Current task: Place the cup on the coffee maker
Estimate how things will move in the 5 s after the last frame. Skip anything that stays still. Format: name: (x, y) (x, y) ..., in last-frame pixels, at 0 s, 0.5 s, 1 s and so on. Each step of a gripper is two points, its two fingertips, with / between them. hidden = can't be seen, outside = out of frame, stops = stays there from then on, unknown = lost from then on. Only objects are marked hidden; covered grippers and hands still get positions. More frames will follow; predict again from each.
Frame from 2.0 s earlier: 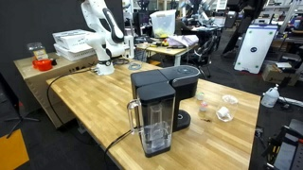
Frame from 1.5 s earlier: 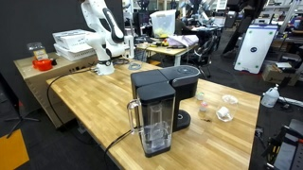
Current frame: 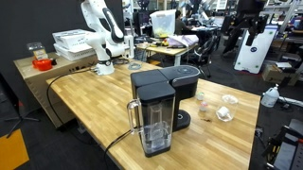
gripper: (247, 46)/(227, 46) (247, 45)/(226, 46) (241, 52)/(220, 52) (242, 59)/(220, 59) (247, 66)/(223, 65) (247, 66)/(223, 65) (249, 67)/(226, 67) (260, 78)/(237, 79) (260, 79)/(237, 81) (260, 80)/(237, 81) (259, 86)/(237, 88)

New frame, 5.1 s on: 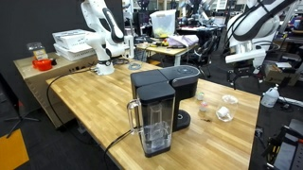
clear plastic cup: (226, 109) (226, 109) (226, 109) (226, 109) (226, 109) (226, 109) (226, 109) (227, 109) (230, 109) (229, 106) (219, 100)
gripper: (258, 87)/(236, 89) (242, 91)/(223, 92) (226, 96)/(210, 96) (227, 95)/(211, 95) (233, 98)/(216, 98) (234, 102)/(217, 102) (231, 106)/(215, 106) (224, 109)/(217, 108) (222, 107)/(221, 107) (221, 104)/(220, 104) (212, 98)/(212, 98)

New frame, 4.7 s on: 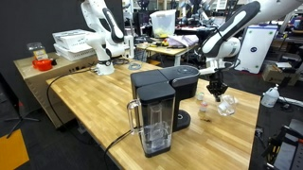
clear plastic cup: (227, 104) (212, 97) (202, 97) (195, 98) (192, 100) (190, 102) (188, 104) (187, 104) (185, 103) stops
gripper: (218, 102)/(218, 102) (206, 94)/(205, 94) (196, 95)/(196, 95) (189, 95)/(189, 95) (184, 98)/(184, 98) (183, 102)/(183, 102) (183, 100)/(182, 100) (183, 103)/(183, 103) (182, 102)/(182, 102) (182, 101)/(181, 101) (179, 102)/(179, 102)

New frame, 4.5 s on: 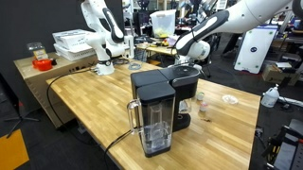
clear plastic cup: (184, 102) (184, 105) (184, 107) (185, 109) (185, 110) (186, 111) (186, 112) stops
black coffee maker: (163, 107) (164, 107) (164, 107) (164, 107) (165, 108) (166, 108) (167, 110) stops
gripper: (181, 101)/(181, 101) (179, 102)/(179, 102) (180, 106)/(179, 105) (179, 107)/(175, 105) (179, 107)/(174, 105) (177, 107)/(170, 104) (179, 104)/(170, 101) (182, 106)/(172, 103) (183, 105)/(173, 103) (183, 105)/(173, 103) (184, 103)/(174, 101)

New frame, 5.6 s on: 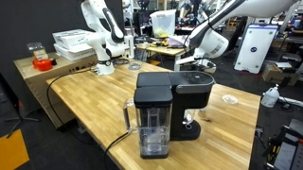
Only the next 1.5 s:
gripper: (192, 97)/(182, 95) (201, 94)/(190, 93) (216, 91)/(203, 90) (254, 85)/(235, 84)

